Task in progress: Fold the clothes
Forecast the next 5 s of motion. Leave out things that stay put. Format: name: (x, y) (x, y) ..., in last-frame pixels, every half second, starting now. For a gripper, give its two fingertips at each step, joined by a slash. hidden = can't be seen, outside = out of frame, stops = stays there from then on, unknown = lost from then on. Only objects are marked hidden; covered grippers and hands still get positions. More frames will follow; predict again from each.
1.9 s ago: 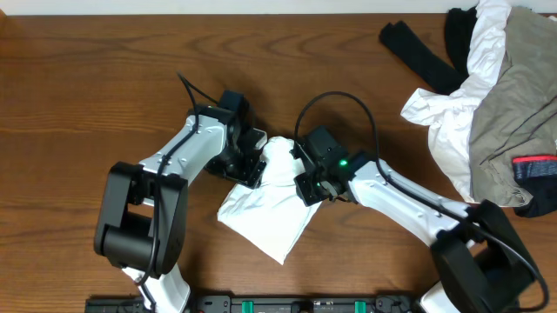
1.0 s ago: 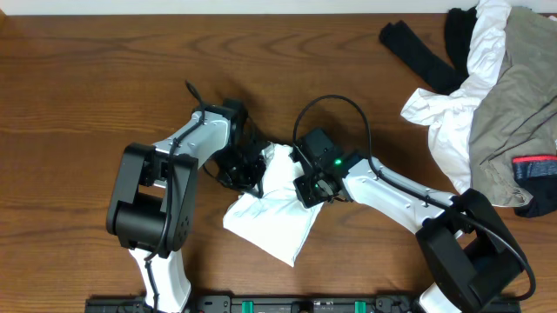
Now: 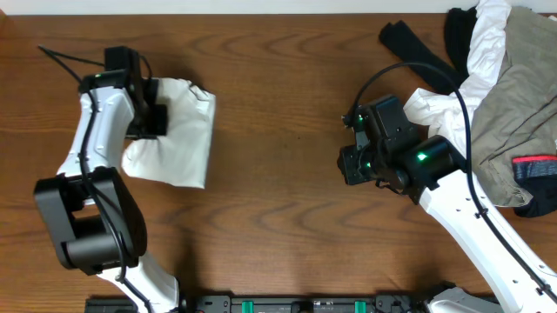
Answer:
folded white garment: (172, 134) (135, 125) (120, 129) (113, 134) stops
robot's left gripper: (148, 130)/(150, 130) (113, 119)/(114, 119) (94, 135)/(96, 135) (58, 145)/(100, 135) (91, 124)/(128, 111) (160, 111)/(160, 110) (179, 117)/(179, 116) (183, 114)/(183, 113) (204, 117)/(204, 117) (206, 118)/(206, 117) (188, 109)/(214, 99)
robot's right gripper: (339, 163)/(353, 160) (340, 163)/(354, 160) (340, 163)/(355, 160) (340, 163)/(355, 160) (329, 153)/(358, 146) (327, 151)/(357, 143) (327, 152)/(358, 145) (327, 151)/(358, 145) (339, 136)/(339, 136) (338, 133)/(338, 133) (344, 104)/(375, 101)

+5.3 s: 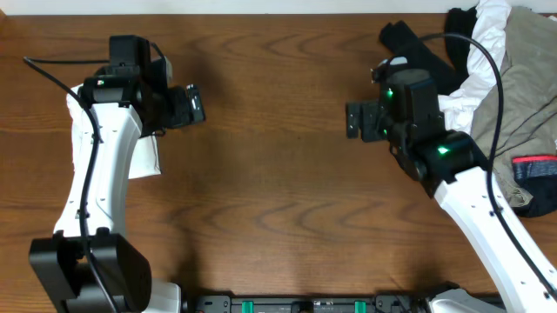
robot's left gripper: (161, 122)/(202, 112) (142, 124)/(194, 127) (136, 173)/(191, 180) (136, 173)/(191, 180) (136, 173)/(191, 179) (136, 173)/(191, 180) (136, 173)/(191, 180) (136, 173)/(191, 180) (133, 175)/(189, 181) (151, 197)/(200, 201) (158, 179)/(204, 183)
robot's right gripper: (349, 109)/(395, 102) (396, 144)/(451, 140) (394, 195)/(444, 193) (397, 212)/(447, 210) (428, 198)/(477, 210) (429, 170)/(477, 178) (419, 170)/(467, 176) stops

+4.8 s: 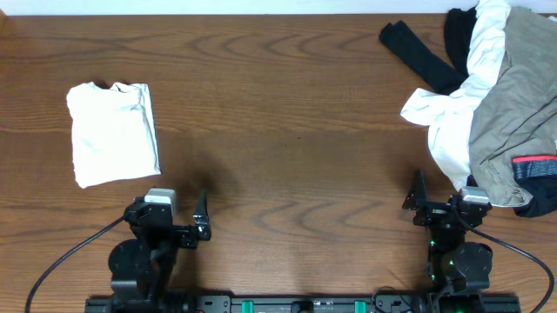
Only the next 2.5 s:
robot's left gripper: (157, 188)/(204, 193) (150, 175)/(197, 175) stops

